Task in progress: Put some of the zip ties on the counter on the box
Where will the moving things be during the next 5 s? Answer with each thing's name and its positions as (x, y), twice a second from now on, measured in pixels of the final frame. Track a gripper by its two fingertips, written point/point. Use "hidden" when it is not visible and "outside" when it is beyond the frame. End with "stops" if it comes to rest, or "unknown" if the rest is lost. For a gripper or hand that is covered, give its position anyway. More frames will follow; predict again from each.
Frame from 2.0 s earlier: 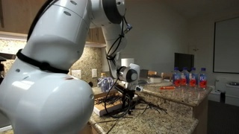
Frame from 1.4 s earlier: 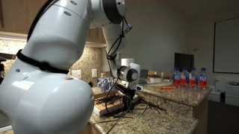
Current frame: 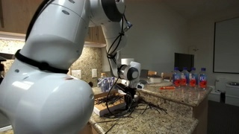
gripper: (128, 111)/(127, 109) (129, 113)/(125, 108) (130, 115)/(125, 111) (128, 114)/(127, 113) (127, 114)/(127, 113) (130, 116)/(126, 112) (131, 115)/(125, 109) (131, 115)/(124, 109) (131, 116)/(125, 111) (131, 114)/(127, 112) (130, 114)/(129, 114)

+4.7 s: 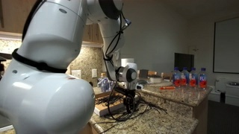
black zip tie: (123, 113) (124, 113) (123, 109) (122, 100) (117, 88) (113, 85) (112, 90) (112, 98) stops
gripper: (130, 114)/(128, 113) (130, 114)/(129, 114) (129, 110)/(128, 109) (128, 101)/(128, 101) (121, 86)/(120, 86) (116, 81)/(115, 81) (112, 85)/(109, 85) (107, 79)/(103, 77) (113, 79)/(109, 76) (127, 90)/(122, 87) (132, 105)/(128, 102)

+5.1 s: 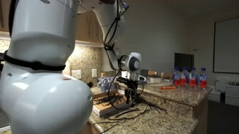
black zip tie: (127, 112) (127, 112) (127, 112) (127, 112) (127, 112) (127, 112) (127, 112) (127, 107) (125, 97) (115, 89) (108, 84)
gripper: (133, 107)/(128, 104) (133, 108)/(126, 104) (140, 111)/(134, 107) (140, 112)/(135, 108) (140, 112)/(134, 108) (139, 111)/(136, 109) (138, 110)/(137, 109) (138, 107)/(137, 107) (136, 93)/(135, 93) (124, 83)/(123, 83) (114, 83)/(113, 83)

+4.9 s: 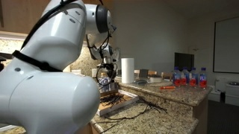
black zip tie: (108, 83) (112, 96) (113, 99) stops
gripper: (114, 83)/(113, 82) (119, 83)/(117, 83) (112, 83)/(108, 82) (111, 87)/(107, 86) (117, 91)/(113, 90) (128, 100)/(122, 97) (139, 104)/(131, 100) (146, 102)/(138, 99) (139, 109)/(131, 106) (128, 117)/(121, 113) (120, 120)/(114, 116)

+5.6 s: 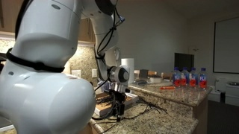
black zip tie: (112, 127) (112, 127) (112, 127) (112, 126) (113, 126) (112, 126) (112, 126) (111, 125) (111, 124) (111, 120) (113, 105)
black zip tie: (106, 122) (106, 122) (106, 122) (107, 121) (107, 121) (108, 120) (108, 120) (109, 119) (109, 118) (110, 116) (111, 101)
gripper: (118, 122)/(114, 117) (118, 123)/(114, 118) (123, 121)/(120, 114) (123, 122)/(120, 114) (122, 121)/(120, 117) (121, 121)/(121, 121) (121, 121)/(121, 121) (124, 120)/(123, 119) (124, 119)/(123, 118) (124, 118)/(124, 118) (129, 98)/(129, 98)

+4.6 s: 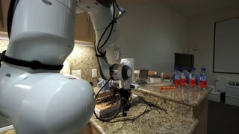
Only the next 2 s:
black zip tie: (111, 119) (113, 102) (114, 86) (110, 90) (110, 99)
black zip tie: (110, 115) (112, 98) (113, 84) (108, 89) (108, 99)
gripper: (125, 116)/(125, 116) (129, 93)/(129, 93) (124, 81)/(123, 81) (114, 83)/(113, 83) (107, 79)/(105, 77)

